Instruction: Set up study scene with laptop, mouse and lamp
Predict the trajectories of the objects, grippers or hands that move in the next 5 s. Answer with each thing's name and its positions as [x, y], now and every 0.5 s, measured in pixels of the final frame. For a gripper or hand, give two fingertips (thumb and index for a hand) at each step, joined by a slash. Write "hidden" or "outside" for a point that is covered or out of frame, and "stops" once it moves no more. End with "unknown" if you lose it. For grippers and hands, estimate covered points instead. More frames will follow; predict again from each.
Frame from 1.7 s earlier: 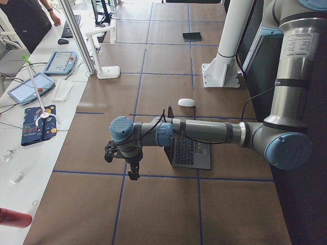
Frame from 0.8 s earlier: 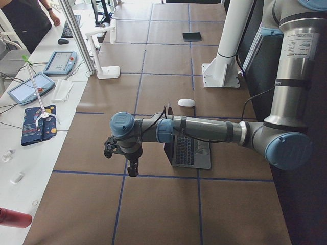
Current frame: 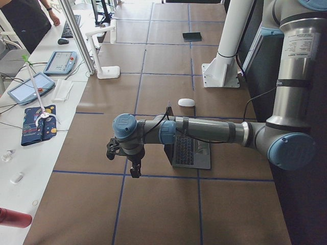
grey laptop: [186, 141] [186, 141] [186, 141] [186, 141] [186, 141] [186, 141] [186, 141] [186, 141] [186, 141] [186, 141] [179, 137]
human hand: [54, 24]/[57, 27] [51, 24]/[53, 27] [48, 24]/[50, 27] [45, 24]/[47, 27] [46, 25]/[48, 28] [49, 22]/[51, 24] stops
robot's left gripper: [140, 174]/[142, 156] [141, 174]/[143, 156] [140, 159]/[141, 142] [151, 133]/[144, 119] [165, 121]/[154, 111] [169, 121]/[155, 114] [171, 124]/[157, 118] [172, 126]/[157, 121] [171, 126]/[157, 122] [169, 127]/[160, 124] [165, 125]/[164, 125]

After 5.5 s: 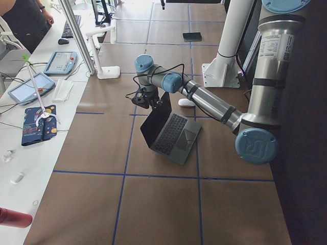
grey laptop: [170, 130] [160, 113] [150, 95] [140, 78] [137, 75] [133, 72] [131, 70] stops
robot's left gripper: [155, 109]/[154, 109] [135, 85]/[134, 85] [130, 67]/[130, 67] [129, 54]/[128, 54] [125, 51]/[124, 51] [123, 51]/[123, 51] [127, 52]/[121, 50] [141, 56]/[129, 51] [155, 65]/[144, 57] [157, 68]/[146, 59] [158, 71]/[148, 62]
robot's right gripper: [164, 9]/[163, 5] [165, 9]/[163, 5] [165, 9]/[163, 5] [165, 9]/[163, 5] [165, 9]/[164, 5] [165, 10]/[164, 5] [165, 10]/[164, 5] [165, 10]/[164, 5] [164, 11]/[163, 6] [166, 18]/[164, 15] [174, 22]/[169, 21]

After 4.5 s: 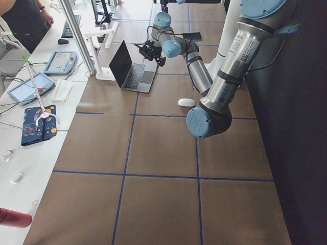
black mouse pad: [192, 37] [192, 37] [192, 37] [192, 37] [192, 37] [192, 36] [192, 36] [191, 35] [185, 33] [171, 31] [150, 32]
robot's right gripper: [167, 18]/[164, 15] [174, 22]/[170, 21] [180, 23]/[179, 22] [183, 26]/[183, 25] [186, 31]/[186, 28] [188, 34]/[188, 31] [188, 35]/[188, 33] [188, 33]/[188, 33] [183, 27]/[183, 27] [168, 26]/[168, 26] [149, 26]/[149, 26]

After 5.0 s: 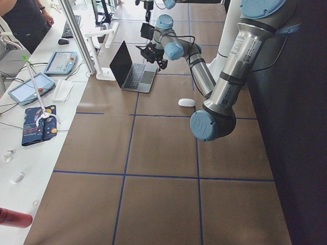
black mouse pad: [149, 32] [142, 42] [141, 49] [140, 52] [139, 54] [137, 55] stops
robot's left gripper: [159, 71]/[148, 62] [158, 71]/[148, 62] [158, 71]/[148, 62] [159, 71]/[148, 62] [159, 71]/[148, 61] [160, 70]/[149, 60] [160, 70]/[150, 60] [162, 74]/[151, 65] [177, 86]/[168, 77] [189, 98]/[185, 89] [189, 101]/[187, 92]
robot's right gripper: [149, 26]/[149, 26] [141, 37]/[141, 37] [140, 45]/[140, 45] [139, 48]/[139, 48] [136, 47]/[137, 47] [134, 50]/[134, 49] [132, 50]/[133, 45] [131, 39]/[133, 34] [136, 25]/[138, 20] [143, 18]/[144, 14] [147, 17]/[148, 13]

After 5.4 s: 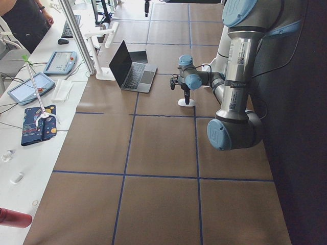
white computer mouse: [186, 103] [186, 103] [186, 103] [180, 93] [173, 83] [167, 74] [157, 63] [148, 57] [142, 54] [138, 51] [137, 53]
robot's left gripper: [187, 104]/[187, 94] [186, 106]/[186, 97] [186, 107]/[186, 98] [185, 105]/[185, 98] [179, 94]/[179, 88] [166, 77]/[167, 71] [156, 65]/[157, 59] [147, 59]/[148, 54] [141, 57]/[142, 52] [137, 53]/[138, 48] [135, 50]/[136, 45]
robot's right gripper: [147, 17]/[148, 13] [147, 17]/[148, 13] [147, 17]/[148, 13] [147, 17]/[148, 13] [147, 17]/[148, 13] [147, 17]/[148, 13] [148, 17]/[149, 14] [151, 15]/[152, 11] [157, 12]/[159, 8] stops

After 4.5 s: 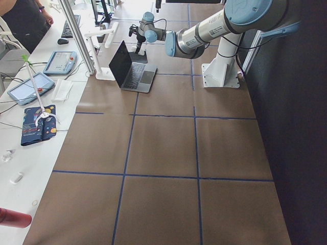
robot's left gripper: [137, 53]/[138, 48] [135, 50]/[136, 45] [135, 49]/[137, 42] [138, 51]/[139, 42] [144, 69]/[147, 59] [145, 99]/[151, 88] [146, 140]/[153, 126] [145, 162]/[152, 146] [150, 162]/[155, 145] stops
robot's right gripper: [159, 12]/[160, 8] [159, 12]/[161, 8] [159, 12]/[161, 8] [161, 10]/[162, 6] [163, 6]/[164, 2] [166, 2]/outside [169, 1]/outside stops

